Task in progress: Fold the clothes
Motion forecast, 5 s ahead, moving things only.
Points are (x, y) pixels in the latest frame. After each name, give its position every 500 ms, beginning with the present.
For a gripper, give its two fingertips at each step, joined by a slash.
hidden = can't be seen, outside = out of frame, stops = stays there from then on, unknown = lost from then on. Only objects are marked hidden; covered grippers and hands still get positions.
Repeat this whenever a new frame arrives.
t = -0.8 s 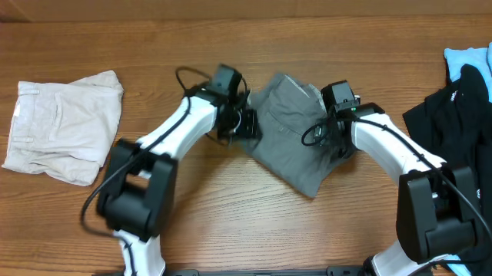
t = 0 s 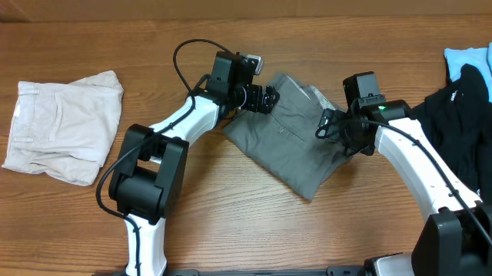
folded gray shorts: (292, 135) (295, 135) (288, 131) (223, 120) (148, 112) (98, 106) (74, 106) (71, 117) (70, 121) stops
robot's left gripper: (251, 89)/(279, 96) (261, 99)/(287, 108) (271, 108)/(272, 108) (189, 88)/(190, 88) (119, 93)/(119, 92) (38, 89)/(39, 88) (18, 101)/(22, 98) outside/(19, 93) (82, 84)/(117, 73) (153, 143)/(191, 140) (141, 152)/(183, 148)
robot's right gripper: (322, 130)/(354, 142) (322, 130)/(354, 142) (322, 132)/(355, 144) (331, 132)/(364, 145) (335, 134)/(369, 146) (336, 135)/(369, 148) (336, 136)/(369, 148) (335, 136)/(369, 148) (321, 117)/(355, 126) (322, 130)/(356, 138) (345, 125)/(384, 131)

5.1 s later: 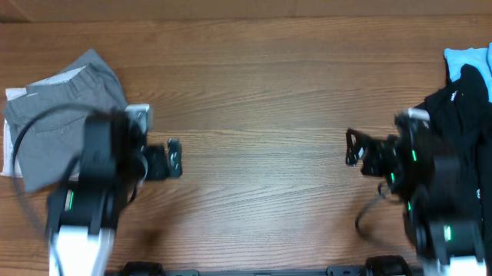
robot's left gripper: (136, 151)/(179, 149) (111, 183)/(160, 182) (116, 204)/(163, 202) (116, 205)/(163, 202) (116, 205)/(163, 202) (116, 205)/(163, 202) (116, 205)/(163, 202) (105, 204)/(152, 197) (136, 179)/(176, 178) (132, 163)/(172, 162) (131, 164)/(171, 162)
robot's right gripper: (349, 134)/(389, 139) (355, 166)/(394, 170) (353, 177)/(392, 182) (350, 175)/(390, 173) (346, 155)/(391, 146) (340, 161)/(383, 151) stops

